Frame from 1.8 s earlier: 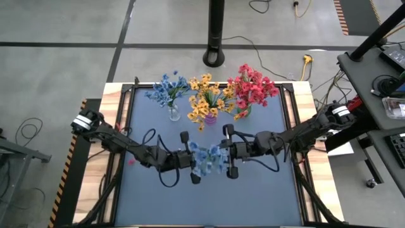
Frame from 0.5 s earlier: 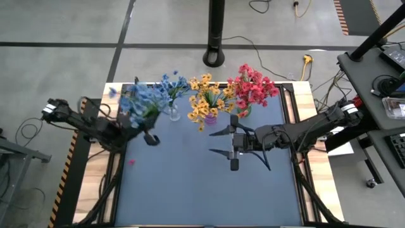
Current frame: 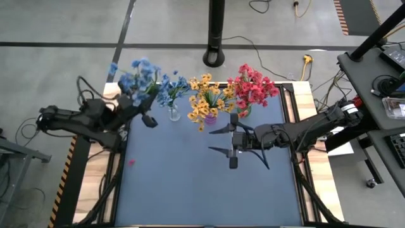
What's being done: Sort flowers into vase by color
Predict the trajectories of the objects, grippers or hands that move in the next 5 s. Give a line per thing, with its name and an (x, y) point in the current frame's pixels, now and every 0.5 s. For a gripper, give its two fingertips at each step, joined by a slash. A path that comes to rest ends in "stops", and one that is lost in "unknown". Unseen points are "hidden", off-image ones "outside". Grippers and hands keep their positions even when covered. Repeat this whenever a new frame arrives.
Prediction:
blue flower bunch: (142, 84) (146, 66) (146, 65) (147, 64) (147, 64) (146, 70) (144, 72) (146, 73) (149, 74) (151, 76) (154, 77)
robot's left gripper: (159, 89)/(159, 89) (158, 71)/(159, 72) (154, 60)/(154, 60) (154, 64)/(154, 64) (156, 78)/(156, 78) (156, 83)/(156, 83) (156, 85)/(156, 85) (159, 85)/(159, 85) (161, 88)/(161, 88) (162, 89)/(162, 89) (165, 89)/(165, 90)

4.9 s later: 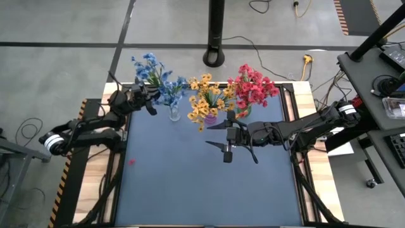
blue flower bunch: (153, 77) (156, 79) (158, 81) (162, 84) (164, 86) (163, 88) (162, 91) (160, 90) stops
robot's left gripper: (164, 89)/(164, 89) (166, 92)/(167, 92) (167, 94)/(167, 94) (169, 97)/(170, 97) (170, 98)/(171, 98) (171, 98)/(171, 101) (171, 98)/(172, 105) (168, 96)/(171, 104) (166, 98)/(169, 105) (165, 100)/(167, 106) (163, 104)/(165, 110)

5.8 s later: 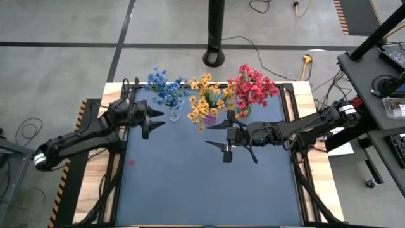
robot's left gripper: (164, 114)/(165, 122) (166, 127)/(165, 137) (167, 139)/(165, 148) (167, 136)/(165, 147) (167, 132)/(166, 141) (164, 134)/(164, 138) (160, 135)/(160, 136) (161, 136)/(161, 136) (162, 131)/(162, 131) stops
robot's right gripper: (206, 140)/(207, 129) (206, 141)/(208, 129) (217, 141)/(218, 130) (227, 139)/(228, 128) (236, 129)/(237, 118) (250, 127)/(251, 117) (266, 126)/(267, 116) (260, 134)/(260, 124) stops

